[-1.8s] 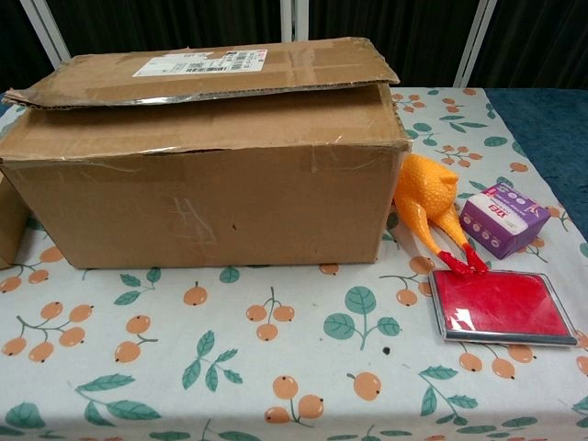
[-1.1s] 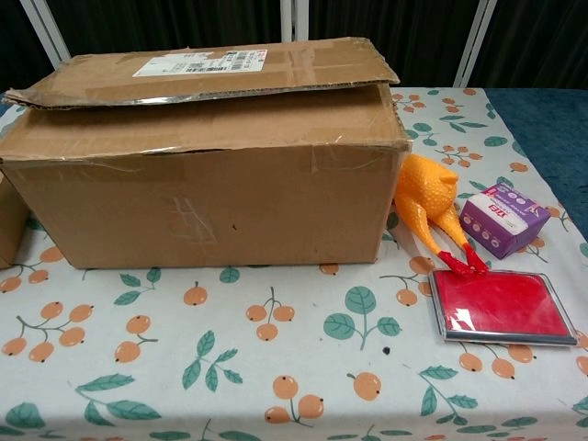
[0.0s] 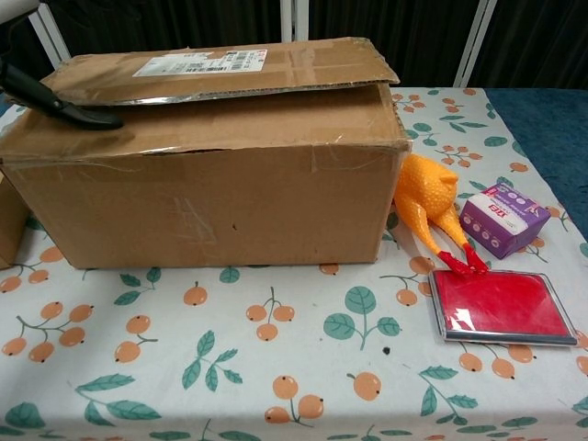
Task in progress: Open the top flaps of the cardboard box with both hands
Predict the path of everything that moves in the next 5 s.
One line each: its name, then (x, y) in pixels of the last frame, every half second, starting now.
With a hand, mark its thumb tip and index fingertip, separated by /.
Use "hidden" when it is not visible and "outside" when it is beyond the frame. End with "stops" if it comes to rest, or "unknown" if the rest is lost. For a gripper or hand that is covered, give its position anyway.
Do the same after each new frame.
large cardboard box: (208, 154) (202, 151) (202, 148) (202, 146) (202, 152) (202, 152) (202, 152) (202, 152) (202, 146) (202, 141) (202, 138)
left robot hand: (121, 123)/(138, 17) (98, 70)/(115, 0) outside outside outside outside outside outside outside outside outside
right robot hand: outside outside outside outside outside outside (252, 55)/(236, 42) (242, 68)/(227, 50) (238, 40)/(227, 27) outside outside

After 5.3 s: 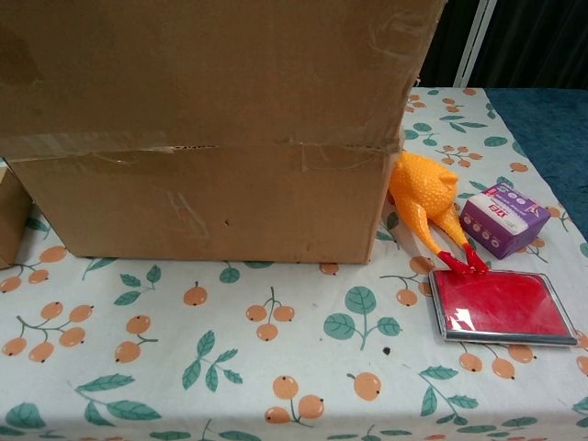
large cardboard box: (202, 138) (202, 184) (202, 178) stops
right robot hand: outside outside outside (232, 34)/(217, 73) (215, 73)/(206, 109) (246, 46)/(231, 64) (290, 0)/(274, 7) outside outside outside outside

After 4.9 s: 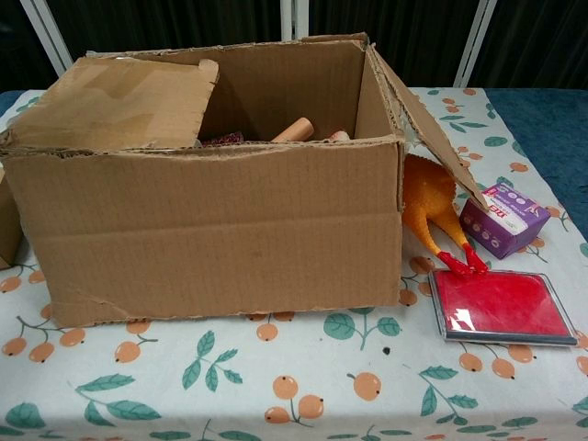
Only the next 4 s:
left robot hand: outside (254, 92)/(286, 48) (241, 140)/(256, 110) (219, 141)/(226, 117) (193, 135)/(195, 102) (180, 101)/(175, 71) outside outside outside

